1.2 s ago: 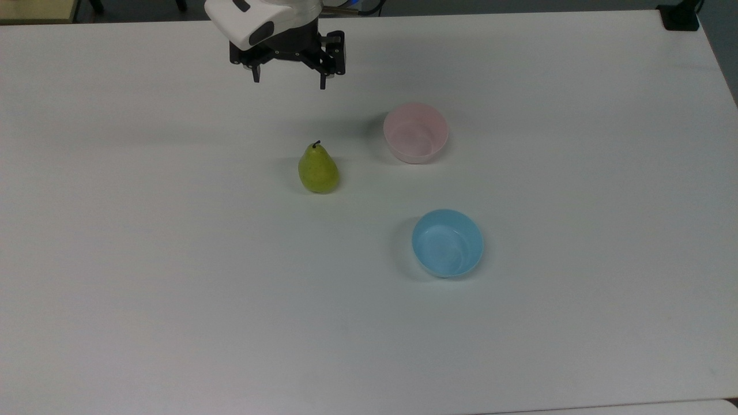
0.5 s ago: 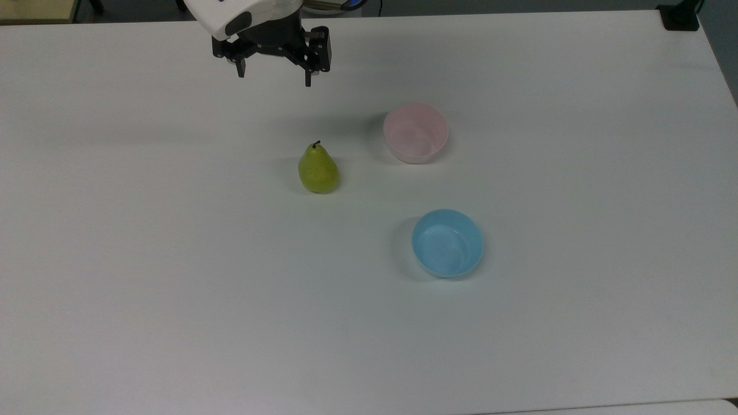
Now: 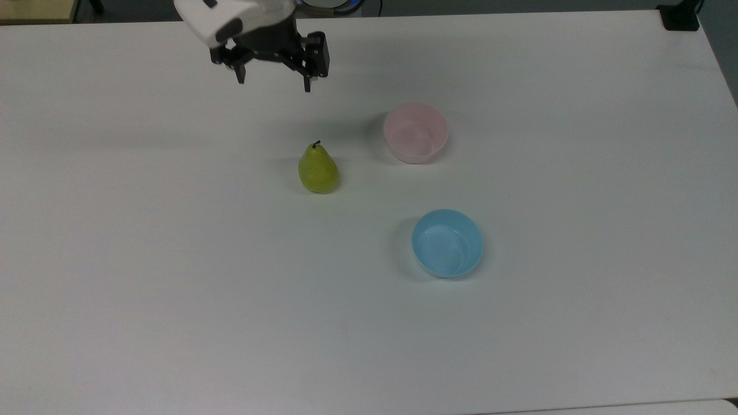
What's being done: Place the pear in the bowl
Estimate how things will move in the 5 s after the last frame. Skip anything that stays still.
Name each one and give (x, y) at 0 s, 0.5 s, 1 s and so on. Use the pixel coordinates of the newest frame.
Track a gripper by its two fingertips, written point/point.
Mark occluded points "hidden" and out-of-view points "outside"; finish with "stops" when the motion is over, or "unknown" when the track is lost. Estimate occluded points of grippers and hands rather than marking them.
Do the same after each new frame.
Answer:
green pear: (318, 169) (318, 169) (318, 169) (317, 166) (316, 162) (377, 118) (420, 116) (421, 124) stops
gripper: (248, 79)/(307, 87) (286, 144)/(339, 143) (298, 164)/(346, 161) (300, 168)/(333, 165) (299, 162)/(335, 159) (350, 117)/(387, 110) (407, 115)/(440, 106) (409, 131)/(442, 120) (399, 128)/(445, 115) (295, 101)/(354, 99) (260, 85)/(319, 87)

